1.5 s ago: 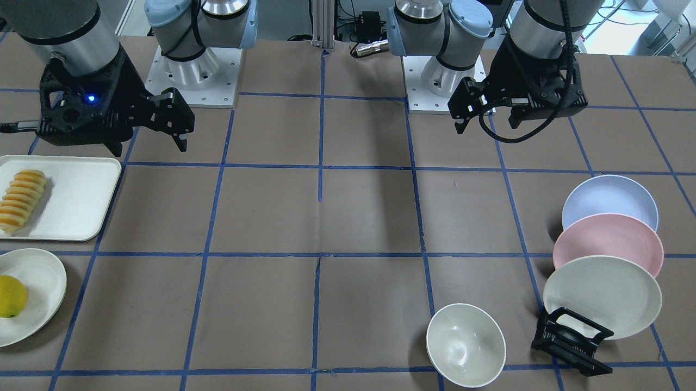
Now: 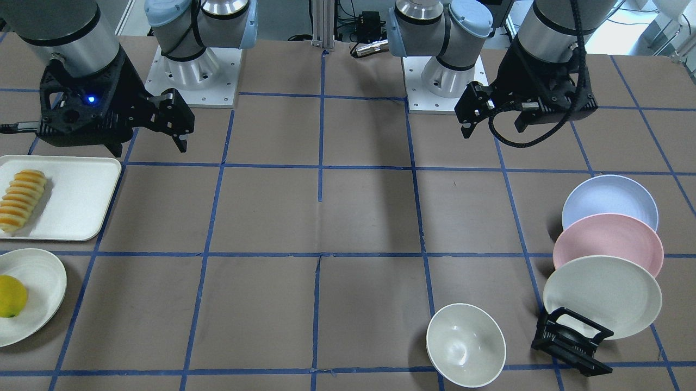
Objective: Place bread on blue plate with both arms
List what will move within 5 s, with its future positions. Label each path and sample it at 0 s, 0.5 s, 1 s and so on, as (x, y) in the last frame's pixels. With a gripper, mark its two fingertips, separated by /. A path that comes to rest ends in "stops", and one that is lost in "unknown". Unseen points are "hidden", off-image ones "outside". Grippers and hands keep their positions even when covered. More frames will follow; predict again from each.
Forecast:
blue plate: (610, 207) (610, 207) (610, 207) (610, 207) (610, 207) (610, 207) (610, 207) (610, 207) (610, 207) (619, 208) (629, 208)
robot's left gripper: (516, 129)/(467, 134) (523, 134)/(475, 140) (600, 146)/(560, 162) (675, 147)/(642, 165) outside/(684, 161) outside/(672, 188) (672, 200)/(652, 209) (655, 204)/(637, 213) (643, 204)/(629, 212) (644, 208)/(644, 208) (663, 202)/(662, 202)

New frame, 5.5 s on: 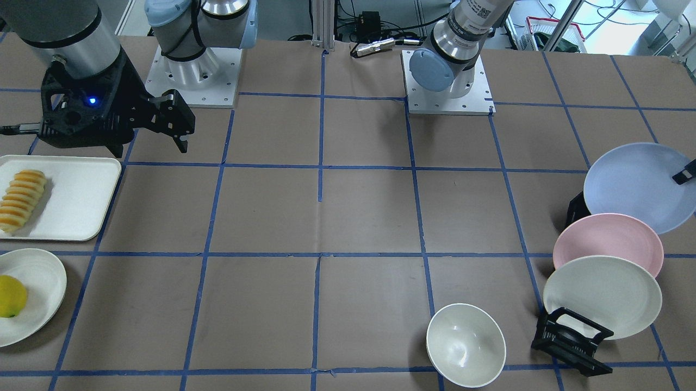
blue plate: (641, 189) (625, 151) (598, 150) (565, 171) (445, 209) (324, 248) (319, 252) (314, 256) (310, 259) stops
robot's left gripper: (684, 167)/(684, 167) (668, 127)/(668, 127) (617, 150)/(617, 150) (522, 201)/(522, 201) (415, 227)/(415, 227) (363, 237)/(362, 237) (349, 245)/(349, 245) (348, 249)/(347, 249) (366, 244)/(340, 254) (412, 251)/(378, 262) (479, 235)/(436, 243)
robot's right gripper: (183, 149)/(125, 153) (183, 149)/(124, 153) (183, 149)/(125, 153) (183, 149)/(125, 153) (183, 149)/(124, 153) (177, 150)/(118, 155) (130, 155)/(72, 159) (68, 177)/(16, 180) (44, 192)/outside (26, 201)/outside (30, 203)/outside

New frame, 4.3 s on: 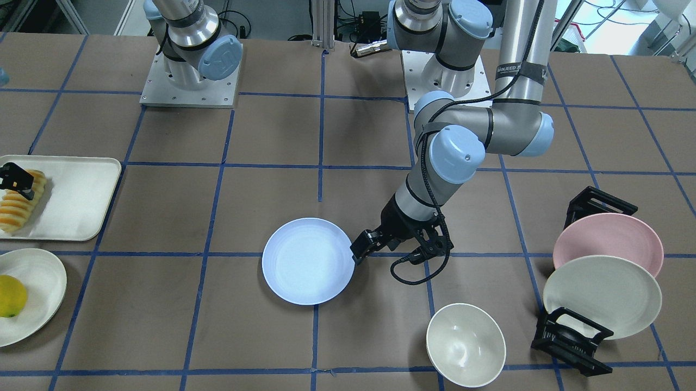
striped bread loaf: (21, 200) (18, 198) (16, 197) (13, 196) (92, 211) (174, 228) (245, 243) (267, 252) (289, 260) (296, 263) (296, 263)
robot's left gripper: (389, 248)/(358, 261) (451, 245)/(411, 255) (518, 210)/(472, 217) (553, 171)/(506, 177) (524, 148)/(478, 152) (503, 145)/(456, 146) (505, 145)/(458, 146) (506, 145)/(459, 147) stops
robot's right gripper: (32, 197)/outside (28, 203)/outside (30, 203)/outside (13, 202)/(8, 202) (52, 218)/(48, 219) (164, 230)/(160, 230) (267, 246)/(263, 247) (295, 250)/(291, 250) (307, 255)/(289, 256) (311, 254)/(269, 256) (259, 222)/(209, 230)

